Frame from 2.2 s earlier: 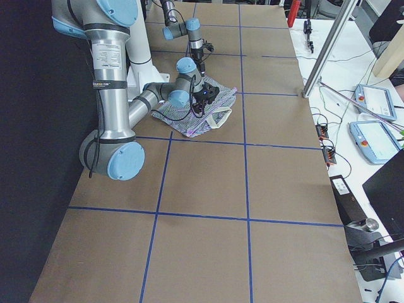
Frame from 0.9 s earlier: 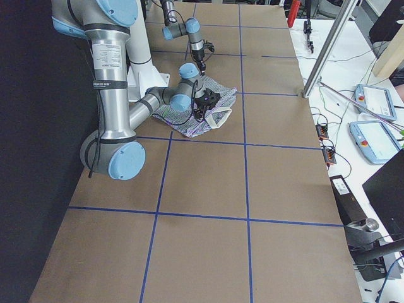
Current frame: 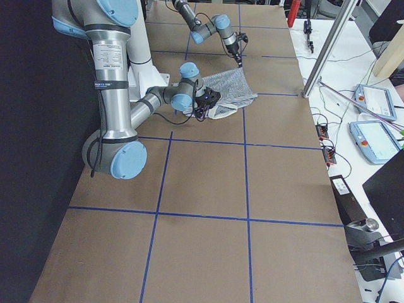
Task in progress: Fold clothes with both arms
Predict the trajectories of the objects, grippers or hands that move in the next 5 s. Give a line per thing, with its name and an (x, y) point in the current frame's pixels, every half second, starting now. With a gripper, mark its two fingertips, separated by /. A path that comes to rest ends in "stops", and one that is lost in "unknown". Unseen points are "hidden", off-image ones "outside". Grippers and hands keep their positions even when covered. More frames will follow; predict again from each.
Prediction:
striped shirt with white collar: (222, 93) (226, 92) (230, 90) (230, 89) stops
robot's left gripper: (240, 68)/(240, 68) (261, 69)/(261, 70) (257, 62)/(259, 64) (251, 56)/(253, 57) (251, 56)/(253, 57) (251, 56)/(252, 57) (250, 56)/(252, 57) (250, 56)/(252, 58) (250, 56)/(252, 58) (251, 56)/(252, 58) (244, 57)/(246, 58)
robot's right gripper: (214, 106)/(205, 118) (216, 100)/(207, 112) (221, 92)/(213, 104) (216, 88)/(212, 99) (206, 91)/(205, 100) (205, 90)/(201, 99) (206, 92)/(199, 100) (204, 96)/(196, 103) (202, 97)/(194, 103) (198, 99)/(197, 100) (195, 97)/(194, 98)

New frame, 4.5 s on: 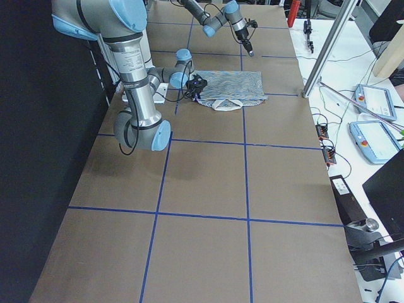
striped shirt with white collar: (229, 89) (227, 90) (225, 90) (224, 90) (224, 90) (224, 90) (222, 91) (220, 91) (218, 92) (224, 93) (229, 94)
robot's left gripper: (251, 56)/(252, 58) (246, 57)/(248, 58) (214, 61)/(216, 62) (192, 69)/(195, 71) (189, 72)/(191, 74) (188, 73)/(191, 75) (186, 75)/(187, 76) (186, 75)/(186, 75) (189, 63)/(189, 63) (219, 59)/(219, 59) (234, 66)/(234, 66)
robot's right gripper: (198, 99)/(196, 100) (195, 98)/(194, 98) (192, 98)/(192, 98) (191, 98)/(190, 99) (191, 98)/(190, 99) (190, 98)/(190, 99) (190, 98)/(190, 99) (190, 98)/(190, 98) (186, 92)/(186, 93) (212, 89)/(212, 89) (239, 93)/(238, 94)

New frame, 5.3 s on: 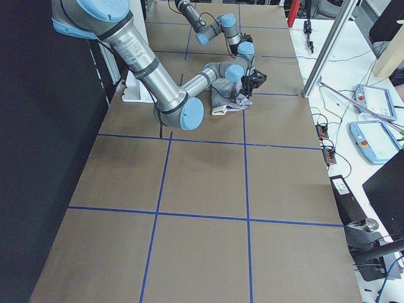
robot's left gripper: (246, 71)/(246, 71) (254, 68)/(256, 70) (251, 67)/(251, 67) (254, 62)/(254, 62) (254, 61)/(254, 61) (254, 61)/(254, 61) (254, 61)/(254, 61) (250, 67)/(250, 67) (236, 78)/(236, 78) (232, 82)/(232, 82) (239, 83)/(239, 83)
robot's right gripper: (253, 97)/(250, 99) (266, 92)/(258, 102) (252, 88)/(245, 97) (240, 90)/(240, 90) (232, 92)/(232, 92) (237, 97)/(237, 97) (257, 102)/(257, 102) (267, 104)/(267, 104) (271, 115)/(271, 115) (270, 120)/(270, 120) (269, 121)/(269, 121)

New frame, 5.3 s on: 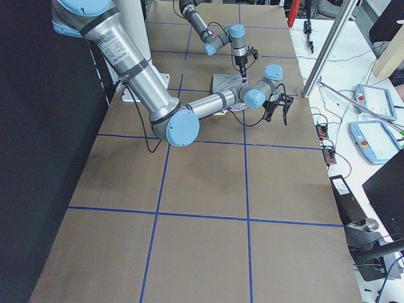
robot's left gripper: (248, 83)/(248, 83) (269, 74)/(269, 74) (270, 55)/(270, 55) (269, 19)/(269, 19) outside outside outside outside outside outside outside
robot's right gripper: (269, 121)/(269, 121) (269, 119)/(269, 119) (275, 130)/(275, 130) (279, 162)/(279, 162) (253, 188)/(253, 188) (241, 190)/(241, 190) (238, 184)/(239, 197) (237, 180)/(238, 202) (237, 179)/(239, 200) (237, 176)/(240, 197) (237, 174)/(240, 195)

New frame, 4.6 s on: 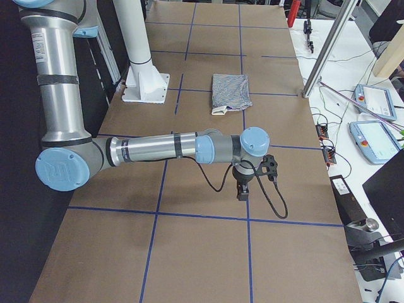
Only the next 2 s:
robot's right gripper: (237, 175)/(240, 197) (236, 174)/(238, 196) (231, 177)/(233, 199) (216, 183)/(215, 206) (223, 173)/(223, 195)

